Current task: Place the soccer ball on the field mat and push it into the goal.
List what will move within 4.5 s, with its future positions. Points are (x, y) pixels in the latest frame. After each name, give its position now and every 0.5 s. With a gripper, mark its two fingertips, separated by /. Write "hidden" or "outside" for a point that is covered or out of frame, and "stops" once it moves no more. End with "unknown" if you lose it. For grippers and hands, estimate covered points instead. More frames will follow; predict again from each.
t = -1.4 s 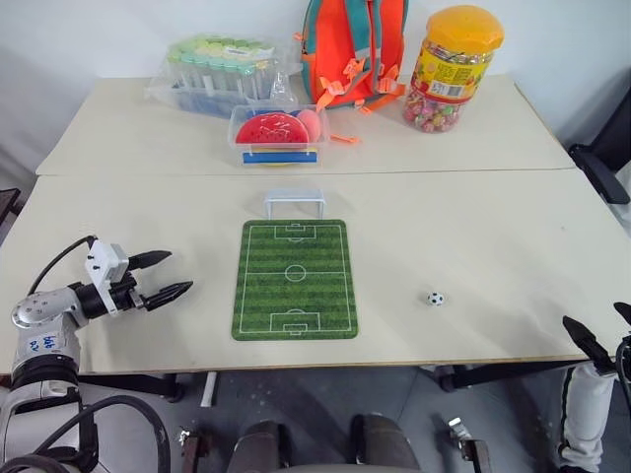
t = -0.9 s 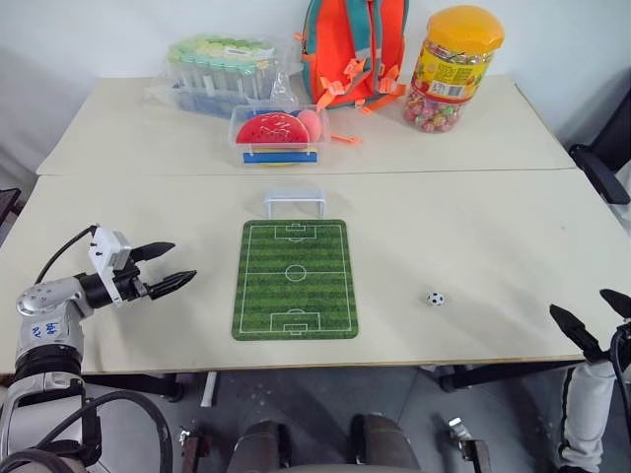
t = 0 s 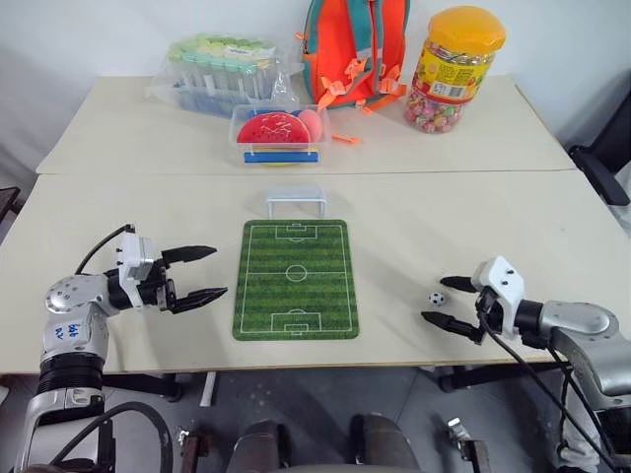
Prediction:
small black-and-white soccer ball: (436, 299) (421, 282) (322, 302) (292, 315) (291, 316) (292, 318) hidden (292, 318) (295, 287) (299, 210)
left gripper: (217, 249)/(228, 289) (217, 259)/(226, 300) (207, 269)/(219, 313) (203, 280)/(214, 326) (204, 280)/(215, 324) (206, 276)/(217, 321) (205, 274)/(216, 318) (204, 275)/(214, 318) (207, 271)/(217, 313) (212, 250)/(223, 292)
right gripper: (440, 281)/(421, 313) (416, 272)/(408, 290) (316, 294)/(314, 310) (286, 307)/(285, 324) (284, 308)/(283, 327) (282, 308)/(281, 330) (277, 311)/(276, 324) (274, 325)/(273, 330) (306, 290)/(304, 294) (371, 186)/(369, 190)

